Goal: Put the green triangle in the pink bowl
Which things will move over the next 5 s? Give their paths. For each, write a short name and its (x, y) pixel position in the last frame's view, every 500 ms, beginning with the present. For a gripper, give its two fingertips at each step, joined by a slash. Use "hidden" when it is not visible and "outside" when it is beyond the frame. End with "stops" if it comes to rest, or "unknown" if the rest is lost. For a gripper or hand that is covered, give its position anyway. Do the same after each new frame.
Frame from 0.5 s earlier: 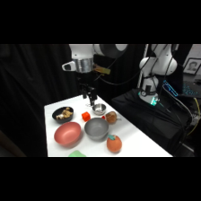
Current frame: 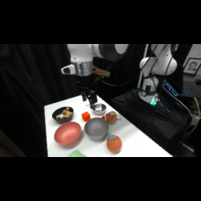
green triangle: (77, 156) (77, 156) (77, 156) (77, 156) (77, 156) (77, 156) (77, 156) (77, 156) (77, 156) (76, 156) (69, 155)
gripper: (85, 100)/(92, 108) (79, 109)/(88, 118) (70, 120)/(80, 130) (65, 132)/(75, 143) (66, 144)/(76, 156) (67, 150)/(77, 161) (71, 152)/(81, 162) (74, 155)/(81, 163) (76, 157)/(79, 160) (76, 158)/(79, 161) (71, 156)/(74, 160)

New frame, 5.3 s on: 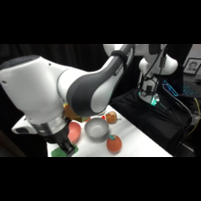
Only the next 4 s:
green triangle: (64, 152) (59, 133) (58, 123) (61, 122) (64, 128) (66, 130) (67, 132) (69, 134) (69, 136)
gripper: (66, 149)/(69, 152) (59, 128)/(61, 131) (60, 118)/(61, 120) (63, 120)/(63, 122) (65, 125)/(66, 127) (68, 127)/(69, 130) (68, 125)/(70, 133) (66, 121)/(67, 130) (67, 112)/(68, 121)

